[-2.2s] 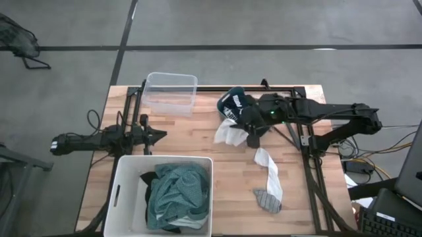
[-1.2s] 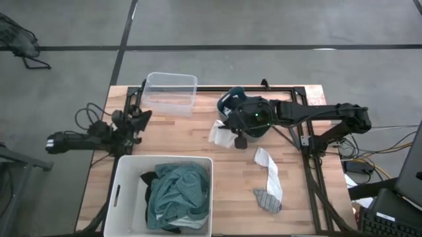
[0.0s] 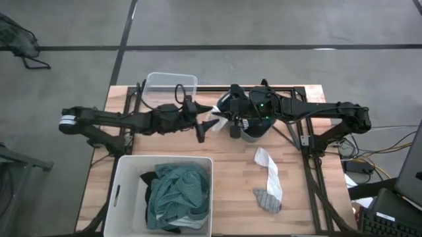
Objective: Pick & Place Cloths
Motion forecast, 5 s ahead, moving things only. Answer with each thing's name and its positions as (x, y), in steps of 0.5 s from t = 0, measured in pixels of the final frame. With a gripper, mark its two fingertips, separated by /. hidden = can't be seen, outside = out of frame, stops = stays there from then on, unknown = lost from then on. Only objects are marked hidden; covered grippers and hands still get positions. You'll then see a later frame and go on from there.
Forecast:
white sock: (217, 119) (213, 115) (189, 91) (179, 90) (176, 100) stops
white sock: (271, 173) (271, 173) (271, 173) (271, 173) (271, 173) (271, 173) (271, 173) (266, 168) (252, 157) (238, 145) (237, 134)
gray striped sock: (268, 201) (268, 201) (268, 201) (268, 201) (268, 201) (268, 201) (268, 201) (266, 199) (263, 193) (260, 188) (260, 187)
robot's left gripper: (213, 106)/(218, 118) (214, 112)/(215, 114) (179, 81)/(179, 82) (171, 77)/(173, 78) (174, 78)/(179, 81) (202, 95)/(204, 101) (207, 103)/(208, 111) (209, 104)/(211, 112) (210, 105)/(212, 113) (220, 117)/(221, 124) (233, 124)/(233, 132)
robot's right gripper: (212, 112)/(212, 112) (213, 116)/(213, 116) (226, 126)/(226, 120) (238, 149)/(236, 140) (243, 154)/(242, 147) (265, 163)/(266, 157) (269, 166)/(272, 159) (270, 163)/(271, 162) (251, 157)/(251, 157) (241, 135)/(241, 135) (239, 124)/(239, 124)

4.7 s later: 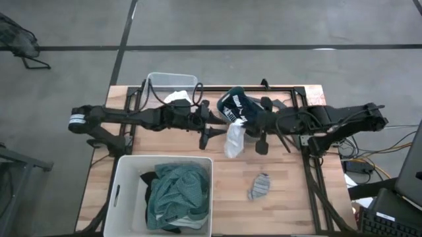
white sock: (235, 140) (239, 130) (234, 137) (234, 140) (231, 147) (227, 148) (211, 132) (191, 111) (177, 96) (179, 99) (178, 100)
robot's left gripper: (226, 121)/(227, 130) (237, 124)/(238, 132) (226, 112)/(229, 122) (228, 127)/(227, 138) (233, 132)/(231, 143) (233, 137)/(232, 142) (216, 117)/(216, 118) (176, 74)/(177, 75) (171, 72)/(176, 76) (192, 87)/(199, 95) (219, 113)/(220, 126)
robot's right gripper: (240, 126)/(240, 126) (236, 129)/(236, 129) (235, 131)/(235, 131) (235, 135)/(235, 135) (231, 138)/(231, 138) (230, 136)/(230, 136) (235, 142)/(235, 138) (239, 150)/(239, 144) (242, 153)/(243, 147) (249, 165)/(249, 160) (263, 180)/(263, 173)

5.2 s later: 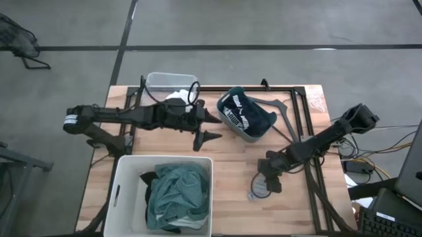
gray striped sock: (260, 187) (256, 188) (234, 169) (223, 148) (223, 140) (221, 137) (222, 135) (206, 105) (187, 86) stops
robot's left gripper: (221, 120)/(221, 133) (221, 124)/(221, 138) (223, 132)/(222, 145) (225, 135)/(224, 148) (226, 135)/(225, 147) (226, 138)/(226, 139) (223, 130)/(223, 130) (206, 103)/(206, 104) (184, 82)/(185, 82) (176, 76)/(179, 77) (179, 76)/(185, 81)
robot's right gripper: (265, 182)/(265, 174) (259, 182)/(259, 181) (243, 164)/(243, 164) (230, 139)/(230, 139) (227, 137)/(227, 137) (224, 137)/(224, 137) (229, 141)/(229, 140) (232, 141)/(232, 140) (231, 149)/(232, 142) stops

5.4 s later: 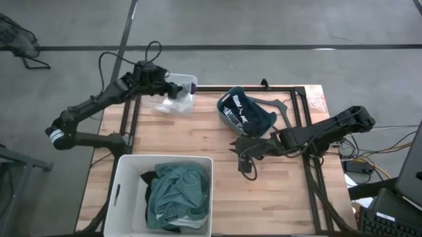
gray striped sock: (187, 89) (193, 99) stops
robot's left gripper: (175, 83)/(181, 86) (165, 74)/(172, 76) (184, 83)/(186, 87) (193, 90)/(197, 94) (191, 94)/(196, 99) (188, 97)/(194, 102) (190, 100)/(192, 102) (183, 98)/(183, 98) (181, 91)/(182, 92) (194, 96)/(198, 101) (192, 98)/(197, 105)

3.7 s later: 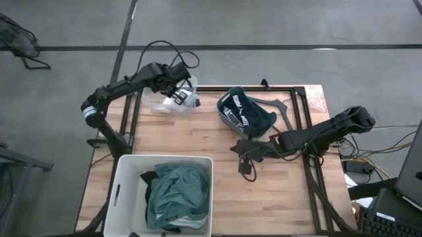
gray striped sock: (190, 101) (190, 101) (190, 101) (190, 101) (188, 101) (184, 101) (179, 102) (173, 103) stops
robot's left gripper: (170, 90)/(170, 90) (192, 95)/(194, 97) (193, 98)/(198, 105) (192, 100)/(195, 103) (192, 100)/(192, 101) (183, 95)/(183, 95) (175, 87)/(175, 87) (162, 87)/(162, 87) (159, 90)/(162, 93) (158, 87)/(164, 93) (186, 103)/(186, 104)

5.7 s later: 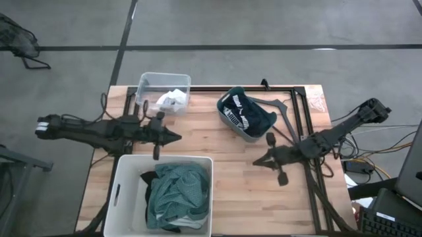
robot's left gripper: (181, 135)/(181, 135) (165, 137)/(165, 138) (162, 132)/(162, 133) stops
robot's right gripper: (251, 165)/(251, 165) (264, 160)/(264, 160) (269, 156)/(269, 156) (271, 155)/(271, 155) (271, 155)/(271, 155) (270, 155)/(270, 155) (266, 148)/(266, 148) stops

